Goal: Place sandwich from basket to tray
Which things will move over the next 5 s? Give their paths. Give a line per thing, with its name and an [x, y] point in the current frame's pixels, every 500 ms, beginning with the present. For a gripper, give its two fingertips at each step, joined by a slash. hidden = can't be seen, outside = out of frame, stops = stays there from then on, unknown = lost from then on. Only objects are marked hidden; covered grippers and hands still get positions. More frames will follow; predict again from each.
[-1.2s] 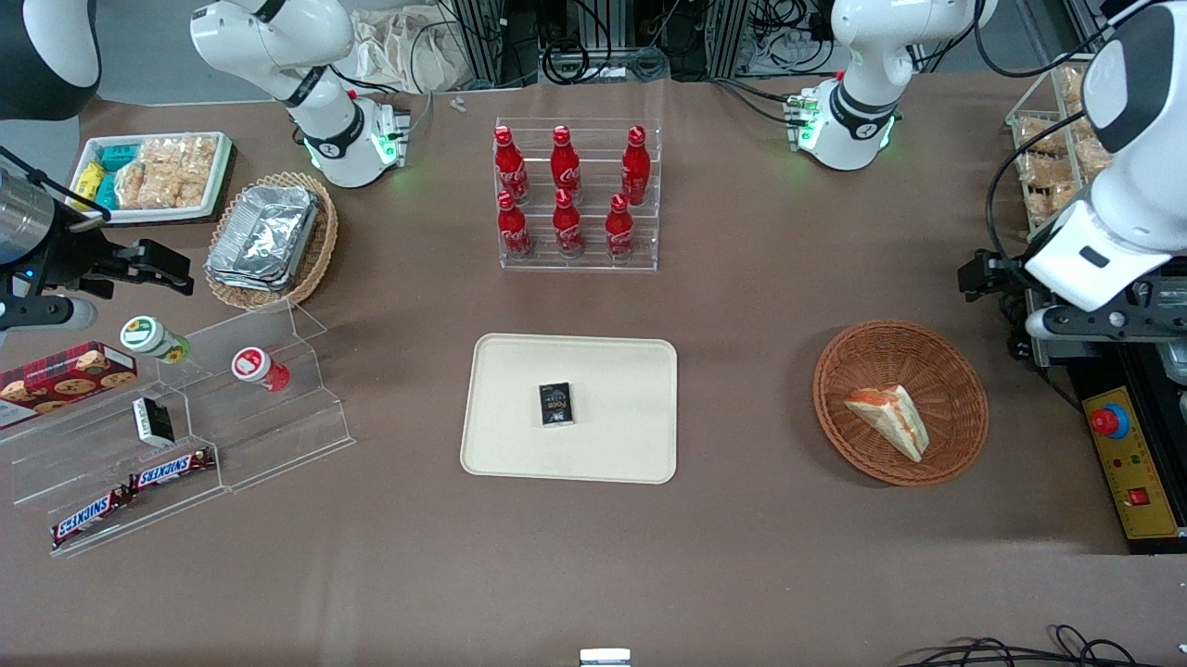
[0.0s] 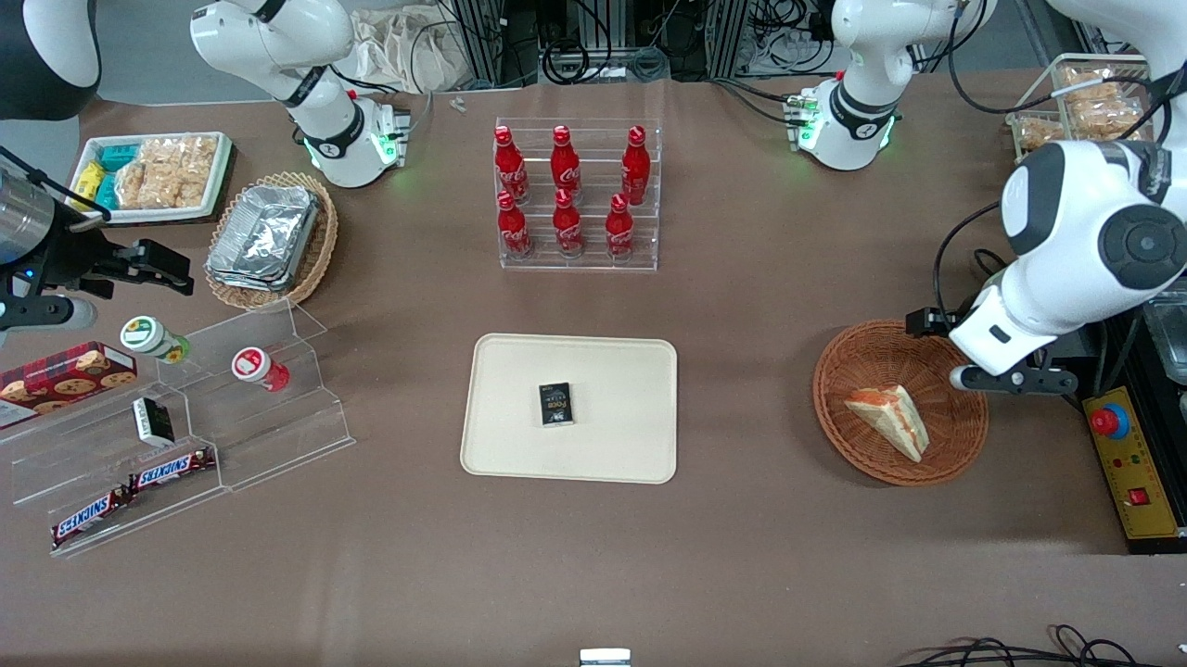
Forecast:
triangular sandwich: [892, 417] [892, 417] [892, 417] [892, 417] [892, 416] [895, 409] [910, 387] [898, 357] [798, 369] [702, 389] [660, 386]
gripper: [916, 342]/[980, 344] [908, 364]/[970, 363] [880, 384]/[937, 377] [888, 428]/[930, 405] [890, 429]/[928, 404] [890, 423]/[910, 408] [914, 387]/[922, 383] [927, 355]/[937, 351] [787, 360]/[796, 359] [689, 369]/[697, 371] [656, 378]/[663, 379]

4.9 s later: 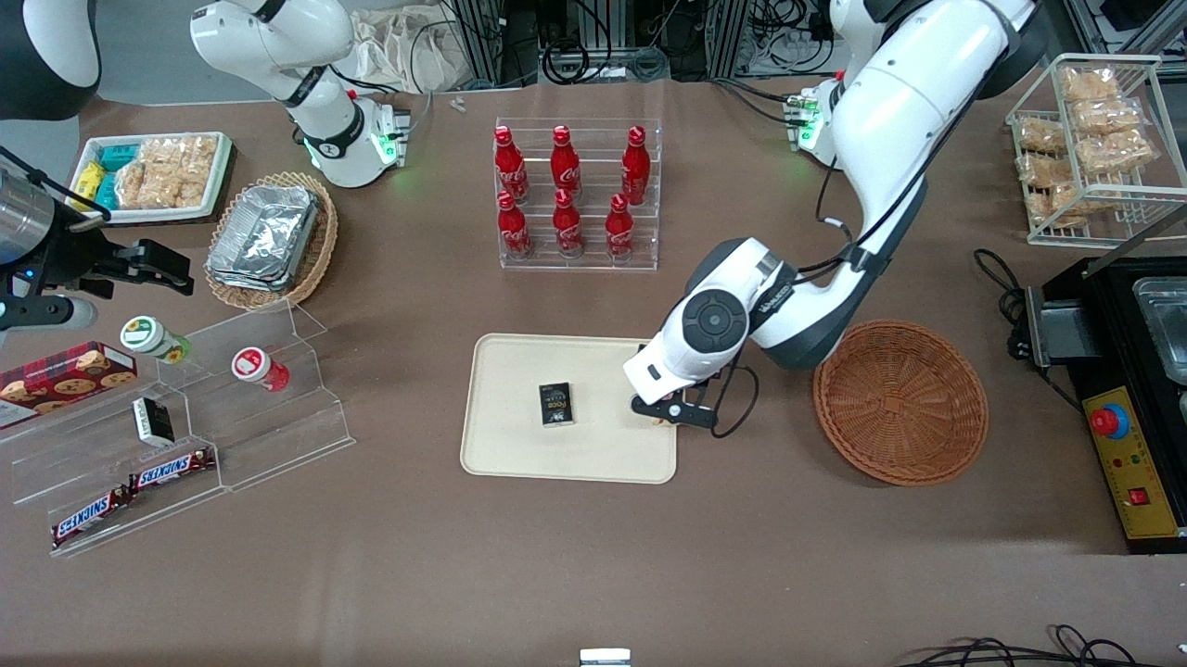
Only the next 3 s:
gripper: [665, 376]/[672, 377] [648, 383]/[656, 384] [637, 385]/[671, 388] [668, 388]/[724, 389] [814, 369]/[884, 373] [947, 334]/[1026, 332] [966, 316]/[1043, 314]

